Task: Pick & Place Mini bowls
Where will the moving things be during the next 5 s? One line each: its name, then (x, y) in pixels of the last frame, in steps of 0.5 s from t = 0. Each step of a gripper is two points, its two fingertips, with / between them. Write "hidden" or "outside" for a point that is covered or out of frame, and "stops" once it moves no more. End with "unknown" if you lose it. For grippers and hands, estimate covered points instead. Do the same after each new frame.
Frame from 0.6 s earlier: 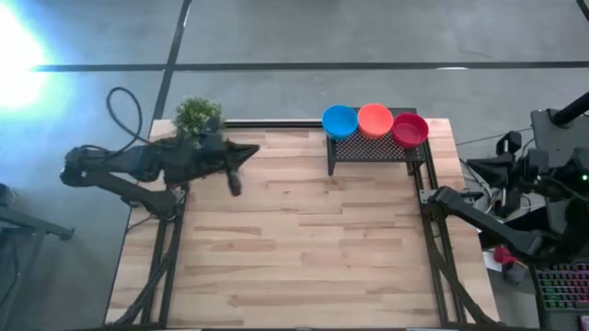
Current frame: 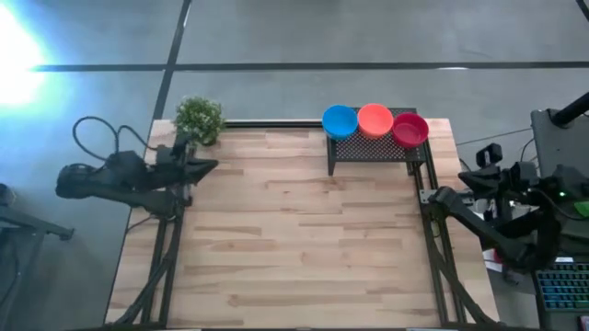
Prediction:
robot's left gripper: (221, 163)/(221, 163) (200, 168)/(200, 168) (205, 175)/(205, 175) (213, 180)/(213, 180) (220, 186)/(220, 186) (228, 192)/(228, 192) (230, 197)/(230, 197) (231, 205)/(231, 205) stops
robot's right gripper: (457, 174)/(457, 173) (432, 167)/(432, 167) (419, 167)/(419, 167) (401, 166)/(401, 166) (391, 175)/(391, 175) (385, 181)/(385, 181) (384, 182)/(384, 182) (381, 188)/(381, 188) (378, 178)/(378, 177) stops

